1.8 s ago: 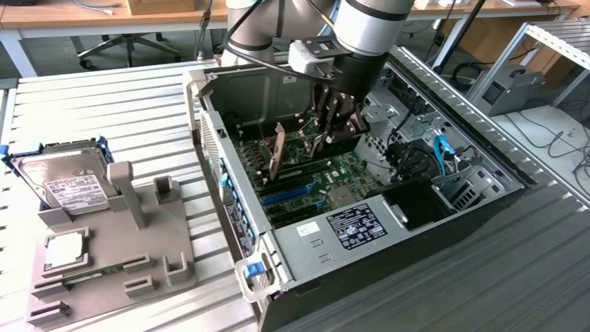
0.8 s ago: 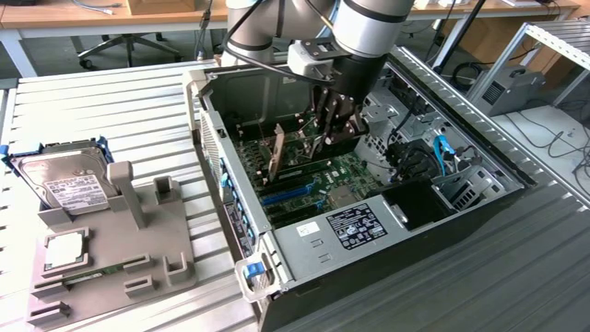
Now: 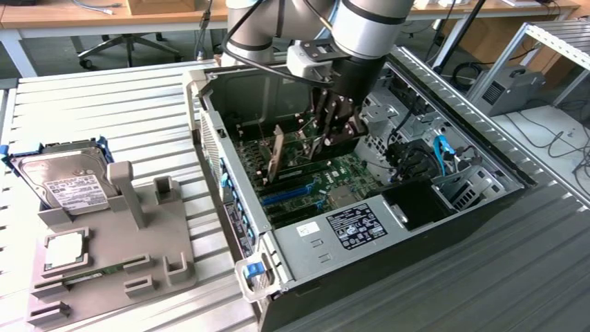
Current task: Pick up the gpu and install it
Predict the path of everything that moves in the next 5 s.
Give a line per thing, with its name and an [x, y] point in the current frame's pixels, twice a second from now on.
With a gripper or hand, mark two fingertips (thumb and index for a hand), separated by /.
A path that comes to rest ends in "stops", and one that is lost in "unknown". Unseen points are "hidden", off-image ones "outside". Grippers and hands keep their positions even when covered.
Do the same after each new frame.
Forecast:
graphics card with metal bracket: [313, 149] [312, 150] [311, 151] [309, 155] [300, 166] [293, 176] [289, 180] stops
human hand: outside outside outside outside outside [587, 242]/[571, 265] [586, 255]/[574, 267] [586, 255]/[575, 267] [586, 255]/[575, 267] [588, 256]/[577, 268] outside
gripper: [318, 142]/[323, 149] [318, 142]/[322, 150] [317, 143]/[322, 150] [316, 144]/[321, 151] [314, 153]/[318, 161] [298, 168]/[302, 176] [287, 177]/[291, 185] stops

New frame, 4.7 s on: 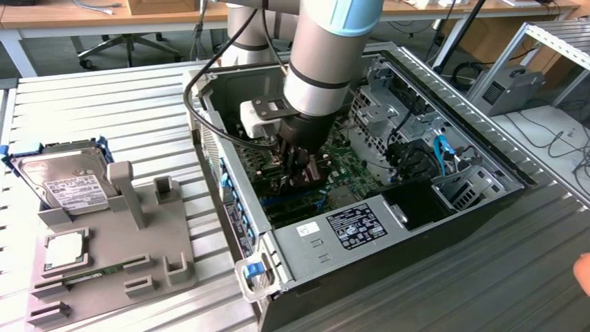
gripper: [285, 179]/[289, 187] [285, 180]/[288, 188] [285, 181]/[288, 188] [284, 179]/[289, 190] [283, 177]/[290, 190] [285, 167]/[292, 181] [288, 163]/[294, 176] [300, 166]/[301, 167] [307, 164]/[307, 164] stops

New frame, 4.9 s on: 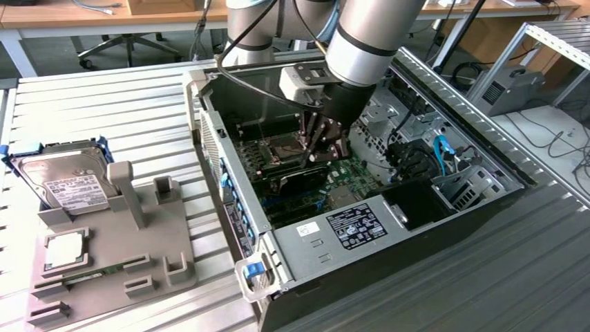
gripper: [308, 164]/[308, 164] [296, 168]/[296, 168] [286, 172]/[286, 173] [277, 176]/[277, 176] [275, 178]/[275, 179] [274, 180]/[274, 180] [274, 180]/[274, 181] [275, 176]/[275, 177] [281, 174]/[281, 174] [289, 172]/[289, 172] [299, 169]/[300, 169]

